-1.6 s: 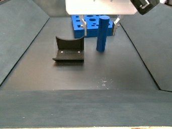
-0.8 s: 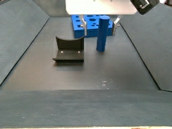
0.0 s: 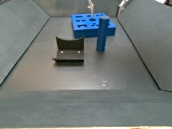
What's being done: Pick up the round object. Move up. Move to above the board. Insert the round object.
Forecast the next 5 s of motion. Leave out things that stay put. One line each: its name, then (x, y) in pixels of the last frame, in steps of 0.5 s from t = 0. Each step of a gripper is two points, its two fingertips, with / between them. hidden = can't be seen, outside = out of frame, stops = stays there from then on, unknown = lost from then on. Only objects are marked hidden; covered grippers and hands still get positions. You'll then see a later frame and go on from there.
blue cylinder peg: (103, 33) (103, 33) (103, 33) (104, 33) (104, 33) (104, 33) (105, 33) (105, 33) (105, 32) stops
gripper: (94, 17)/(115, 18) (96, 24)/(115, 25) (101, 29)/(110, 30) stops

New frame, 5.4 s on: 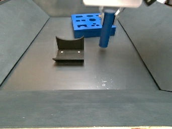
blue cylinder peg: (107, 28) (112, 17) (114, 9) (110, 5) (105, 2) hidden hidden (96, 1) (94, 3) (93, 6) (93, 8)
gripper: (103, 23)/(112, 23) (108, 7)/(117, 8) outside outside outside outside outside outside outside outside outside

